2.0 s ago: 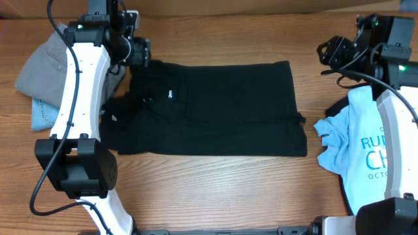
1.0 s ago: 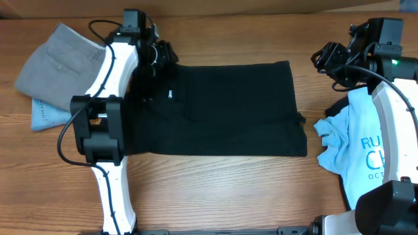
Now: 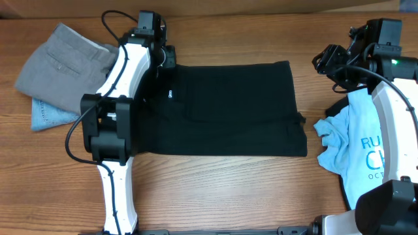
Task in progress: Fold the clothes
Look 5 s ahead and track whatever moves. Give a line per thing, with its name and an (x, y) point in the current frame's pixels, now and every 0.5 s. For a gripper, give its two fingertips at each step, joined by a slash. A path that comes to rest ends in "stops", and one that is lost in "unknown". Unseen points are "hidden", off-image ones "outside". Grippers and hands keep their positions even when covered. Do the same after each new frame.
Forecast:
robot's left gripper: (164, 64)/(173, 63) (170, 67)/(170, 67) (167, 54)/(167, 54) (165, 56)/(166, 56) (165, 59)/(166, 59) (164, 59)/(165, 59) (164, 59)/(166, 59) (164, 59)/(166, 59) (164, 60)/(166, 60) (164, 61)/(166, 61) (163, 65)/(163, 65)
robot's right gripper: (313, 64)/(328, 73) (314, 60)/(329, 69) (311, 45)/(325, 53) (289, 60)/(301, 67) (279, 63)/(290, 69) (280, 63)/(291, 69) (290, 62)/(301, 68) (282, 58)/(295, 64) (279, 61)/(291, 66) (278, 65)/(282, 67) (290, 64)/(294, 66)

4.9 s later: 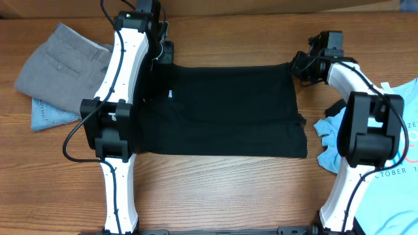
robot's right gripper: (289, 66)/(292, 68) (289, 56)/(302, 62) (287, 60)/(297, 65) (282, 65)/(286, 67) (285, 63)/(294, 67) (278, 63)/(288, 67) (286, 67)/(286, 67) (280, 64)/(289, 68) (288, 70)/(288, 70) (292, 68)/(292, 68) (298, 65)/(298, 65)

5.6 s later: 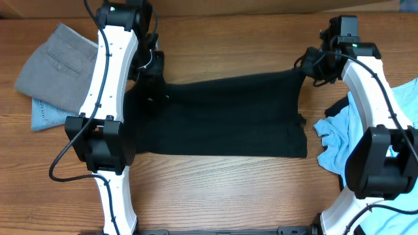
black t-shirt: (209, 117) (206, 123) (205, 127) stops
robot's left gripper: (151, 85)/(151, 85) (153, 106)/(153, 106) (154, 125)/(155, 125) (151, 130)/(158, 130) (149, 128)/(156, 129) (148, 125)/(157, 125) (159, 136)/(160, 136) (162, 129)/(162, 129) (175, 131)/(178, 131) (146, 126)/(157, 126) (134, 123)/(144, 120)
robot's right gripper: (305, 74)/(305, 74) (305, 97)/(305, 97) (305, 116)/(305, 116) (300, 123)/(313, 127) (287, 116)/(299, 121) (273, 115)/(285, 119) stops

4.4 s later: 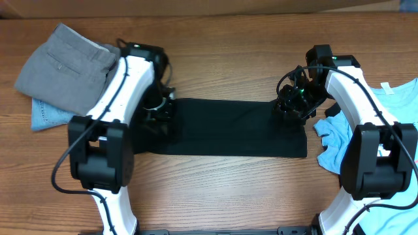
robot's left gripper: (155, 131)/(165, 132) (131, 122)/(141, 120) (144, 121)/(151, 119) (151, 124)/(151, 124) (143, 103)/(144, 103) (140, 111)/(140, 111) (124, 118)/(124, 118) (120, 134)/(120, 134) (120, 143)/(128, 141) (114, 124)/(128, 120) (120, 107)/(134, 104)

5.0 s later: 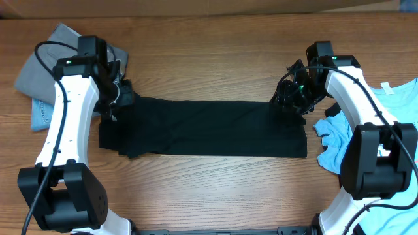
robot's left gripper: (120, 107)/(134, 104) (143, 106)/(144, 106) (138, 125)/(138, 125) (134, 125)/(134, 125) stops
robot's right gripper: (270, 106)/(283, 110) (284, 98)/(295, 106) (286, 107)/(299, 116) (280, 109)/(289, 114) (279, 113)/(285, 116) (280, 117)/(280, 117) (289, 116)/(290, 117) (294, 124)/(294, 124) (297, 115)/(297, 115) (293, 112)/(294, 112) (293, 124)/(304, 130)

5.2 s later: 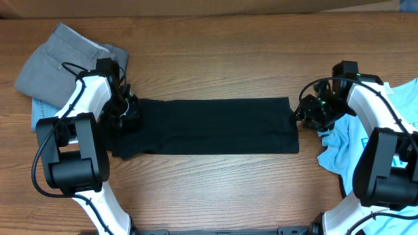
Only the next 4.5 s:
black t-shirt: (200, 127) (200, 127) (199, 127) (199, 127) (199, 127) (199, 127) (199, 127) (198, 128) (202, 127) (226, 121)
robot's left gripper: (134, 124)/(136, 124) (134, 124)/(136, 124) (134, 124)/(136, 123) (134, 124)/(137, 123) (134, 124)/(137, 123) (133, 124)/(141, 122) (138, 123)/(146, 122) (133, 96)/(142, 95) stops
robot's right gripper: (291, 120)/(302, 126) (293, 131)/(293, 131) (294, 127)/(308, 134) (287, 103)/(297, 108) (288, 106)/(289, 106) (290, 101)/(300, 106) (292, 115)/(306, 125) (281, 123)/(291, 129) (289, 129)/(290, 129) (319, 100)/(320, 100)

